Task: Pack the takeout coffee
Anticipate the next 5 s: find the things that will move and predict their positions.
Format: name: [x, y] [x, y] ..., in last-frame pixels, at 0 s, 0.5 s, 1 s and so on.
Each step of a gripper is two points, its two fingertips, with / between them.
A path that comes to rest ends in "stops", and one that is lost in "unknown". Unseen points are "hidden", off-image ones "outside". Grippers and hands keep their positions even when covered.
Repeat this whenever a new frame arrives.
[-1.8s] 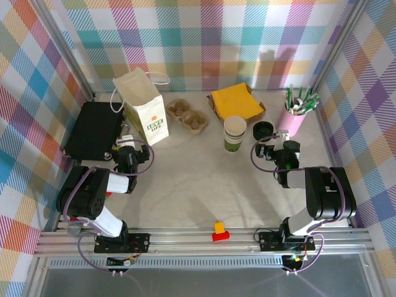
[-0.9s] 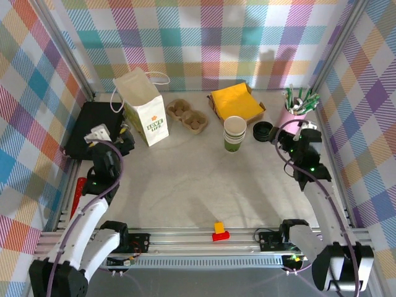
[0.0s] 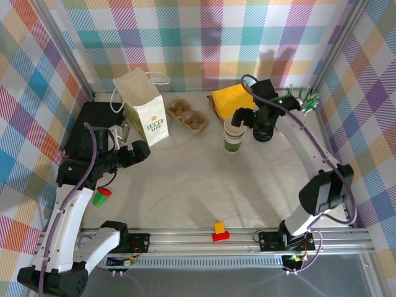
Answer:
green paper cup: [235, 129] [235, 129] [235, 128] [236, 127] [229, 137] [223, 149] [216, 160] [207, 175] [206, 181] stops
robot's left gripper: [126, 158]/[147, 149] [130, 160]/[150, 152] [130, 161]/[150, 153] [130, 162]/[150, 154] [129, 163]/[149, 155] [125, 161]/[146, 153] [117, 163]/[138, 154] [117, 167]/[138, 158] [117, 168]/[139, 159] [117, 168]/[139, 159] [115, 165]/[136, 156]
robot's right gripper: [238, 124]/[259, 131] [240, 126]/[251, 128] [244, 127]/[248, 128] [246, 126]/[247, 127] [251, 108]/[252, 108] [249, 105]/[249, 105] [228, 154]/[228, 154] [216, 172]/[216, 171] [215, 176]/[217, 176] [213, 178]/[221, 176] [211, 159]/[225, 158]

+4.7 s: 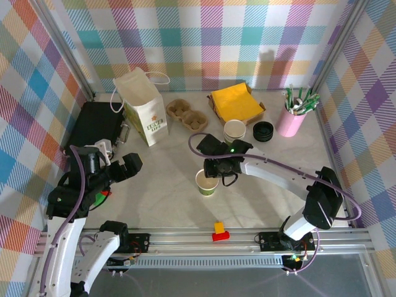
robot's left gripper: [117, 168]/[138, 159] [114, 165]/[136, 156] [114, 165]/[136, 156] [114, 165]/[136, 156] [115, 166]/[137, 157] [115, 166]/[137, 157] [116, 166]/[137, 157] [116, 164]/[137, 155] [116, 164]/[137, 155] [116, 164]/[137, 155] [124, 160]/[143, 152]
robot's right gripper: [210, 171]/[221, 170] [225, 146]/[241, 145] [268, 127]/[285, 134] [264, 130]/[277, 136] [267, 130]/[278, 136] [266, 133]/[274, 136] [266, 132]/[272, 135] [267, 132]/[271, 134] [267, 133]/[270, 134] [269, 130]/[272, 130] [274, 127]/[276, 128]

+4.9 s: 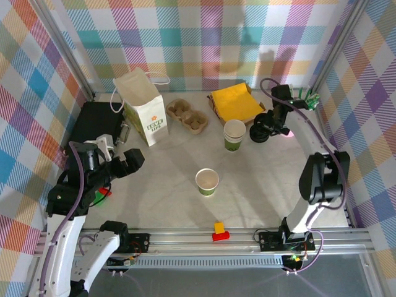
black cup lid: [264, 123] [248, 128] [220, 146] [209, 152] [204, 154] [199, 155] [193, 156] [183, 159] [181, 166] stops
robot's left gripper: [121, 162]/[141, 154] [146, 145]/[163, 138] [180, 147]/[196, 144] [190, 153]/[203, 149] [196, 154]/[202, 152] [196, 154]/[199, 153] [186, 156]/[188, 155] [172, 161]/[174, 159] [171, 169]/[173, 168] stops
robot's right gripper: [273, 128]/[275, 128] [261, 129]/[263, 130] [228, 149]/[230, 149] [217, 155]/[220, 155] [215, 155]/[217, 155] [212, 149]/[222, 149] [219, 148]/[230, 141] [209, 165]/[215, 149] [197, 176]/[197, 160] [193, 173]/[192, 164] [191, 174]/[190, 167]

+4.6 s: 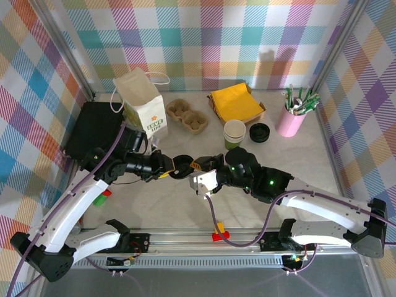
black cup lid: [182, 167] [181, 168] [180, 168] [181, 161] [196, 153] [209, 158] [214, 172] [214, 175] [212, 177] [210, 178] [208, 178]
robot's left gripper: [172, 170]/[174, 168] [171, 171]/[174, 170] [166, 168]/[176, 161] [151, 160]/[162, 153] [150, 164]/[162, 158] [155, 167]/[167, 161] [160, 169]/[171, 163] stops
robot's right gripper: [192, 173]/[191, 165] [191, 173]/[190, 167] [191, 171]/[191, 169] [193, 164]/[193, 162] [205, 152]/[206, 152] [219, 158]/[220, 159] [223, 172]/[223, 172] [223, 176]/[224, 177] [221, 177]/[223, 179] [220, 178]/[223, 181] [218, 182]/[222, 186]

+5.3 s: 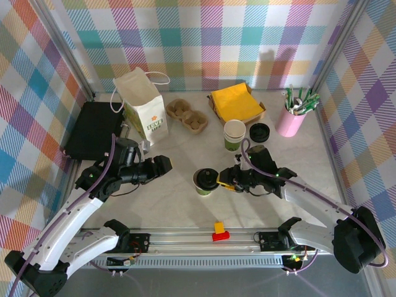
robot's left gripper: [160, 172]/[171, 166] [160, 172]/[171, 165] [159, 173]/[171, 167] [159, 173]/[171, 167] [161, 172]/[174, 166] [177, 172]/[191, 170] [185, 173]/[198, 172] stops
robot's right gripper: [217, 181]/[222, 184] [216, 176]/[222, 180] [211, 176]/[218, 180] [207, 177]/[214, 180] [207, 174]/[215, 177] [213, 174]/[222, 177] [212, 172]/[221, 174] [211, 174]/[219, 176] stops

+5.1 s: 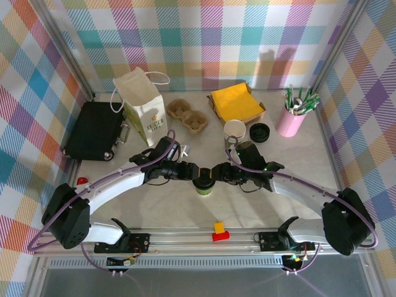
robot's left gripper: [188, 174]/[198, 174] [189, 175]/[198, 175] [191, 175]/[199, 176] [190, 174]/[201, 174] [183, 167]/[197, 167] [172, 155]/[186, 156] [157, 156]/[174, 156] [130, 161]/[153, 159] [124, 167]/[148, 164] stops
robot's right gripper: [211, 175]/[218, 177] [212, 175]/[218, 177] [212, 175]/[218, 177] [214, 171]/[222, 173] [218, 161]/[233, 164] [226, 161]/[246, 164] [217, 164]/[237, 166] [196, 171]/[219, 168] [196, 176]/[219, 172] [198, 180]/[217, 176] [198, 181]/[215, 177]

